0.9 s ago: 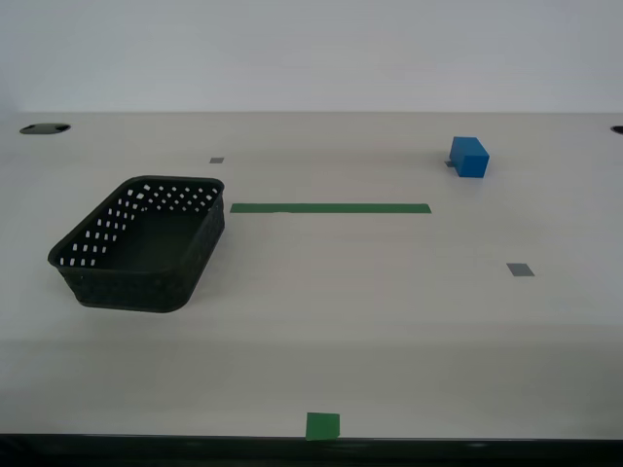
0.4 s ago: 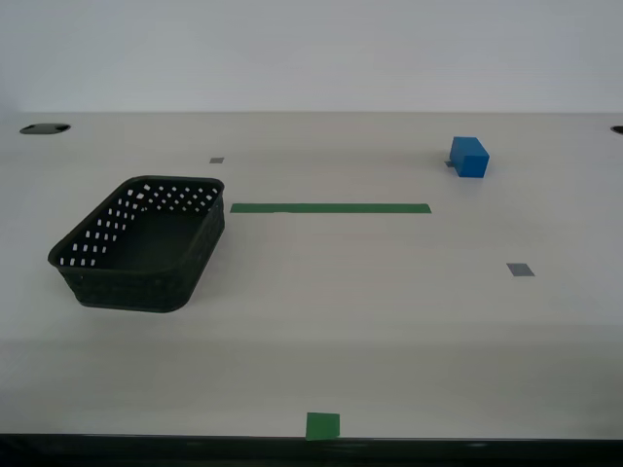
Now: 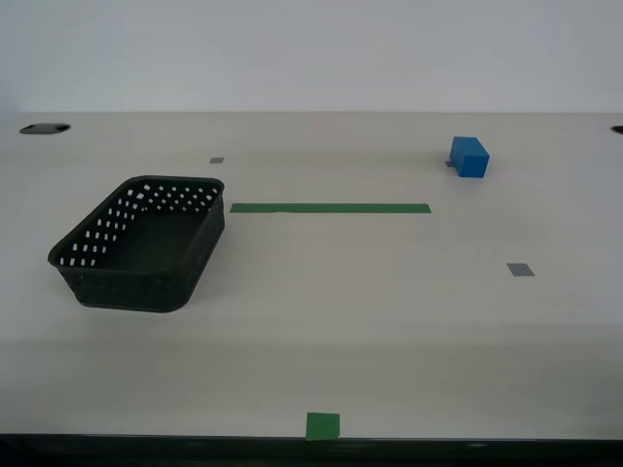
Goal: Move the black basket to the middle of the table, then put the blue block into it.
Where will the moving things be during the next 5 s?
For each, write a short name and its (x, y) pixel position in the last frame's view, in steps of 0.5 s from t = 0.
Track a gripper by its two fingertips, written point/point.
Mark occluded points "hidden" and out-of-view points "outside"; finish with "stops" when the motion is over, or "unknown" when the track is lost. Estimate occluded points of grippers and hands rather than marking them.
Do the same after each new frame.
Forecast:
black perforated basket: (142, 242) (142, 242) (142, 242) (142, 242) (142, 242) (140, 242) (167, 223) (230, 195) (274, 197) (317, 200) (328, 200)
left gripper: outside outside outside (33, 95)/(44, 92) (69, 186)/(99, 181) (90, 213)/(107, 209) (129, 208)/(135, 205) (191, 178)/(200, 176) (233, 172)/(249, 169) (276, 165)/(299, 162) (275, 101)/(284, 99)

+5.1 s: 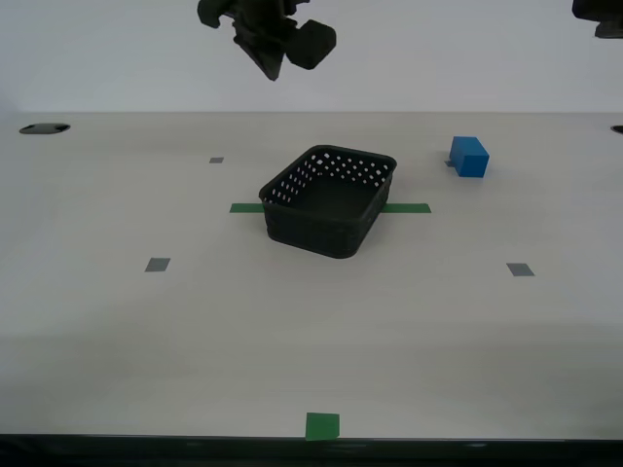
blue block: (469, 157) (469, 157) (469, 157) (467, 145) (461, 114) (455, 83) (400, 77) (317, 134) (321, 194) stops
left gripper: (272, 80)/(275, 79) (173, 69)/(177, 68) (167, 85)/(171, 84) (165, 96)/(168, 95) (167, 98)/(171, 97) (170, 100)/(174, 99) (170, 103)/(174, 102) (165, 107)/(170, 106) (162, 111)/(166, 110) stops
right gripper: outside (559, 43)/(563, 47) (495, 100)/(520, 104) (453, 128)/(491, 131) (445, 108)/(484, 109) (437, 87)/(477, 87) (382, 89)/(423, 85) (303, 113)/(343, 104) (312, 114)/(351, 104) (312, 120)/(356, 106) (312, 120)/(355, 106)

